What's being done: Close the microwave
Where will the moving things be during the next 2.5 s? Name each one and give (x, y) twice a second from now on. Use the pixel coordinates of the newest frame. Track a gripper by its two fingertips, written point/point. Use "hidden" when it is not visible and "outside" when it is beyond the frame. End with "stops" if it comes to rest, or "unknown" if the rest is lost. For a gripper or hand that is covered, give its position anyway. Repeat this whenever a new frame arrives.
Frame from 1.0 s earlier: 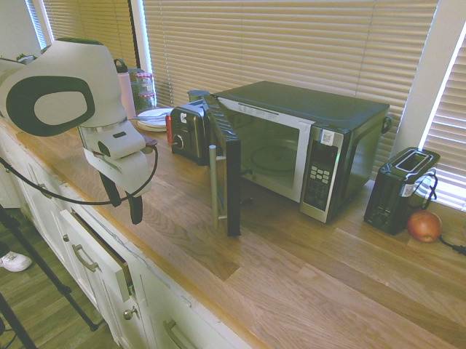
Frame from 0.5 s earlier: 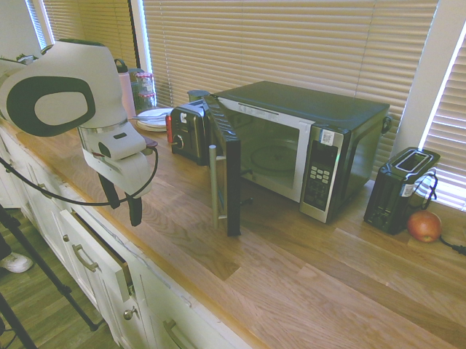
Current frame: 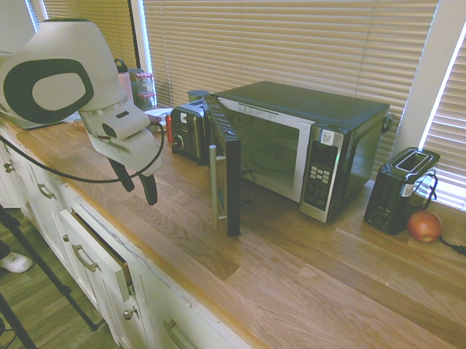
microwave door: (223, 164) (223, 164) (234, 164) (249, 159) (254, 152) (256, 151)
gripper: (154, 198)/(135, 186) (197, 157)/(177, 149) (231, 148)/(210, 139) (261, 139)/(240, 132) (274, 134)/(252, 128) (267, 136)/(246, 129)

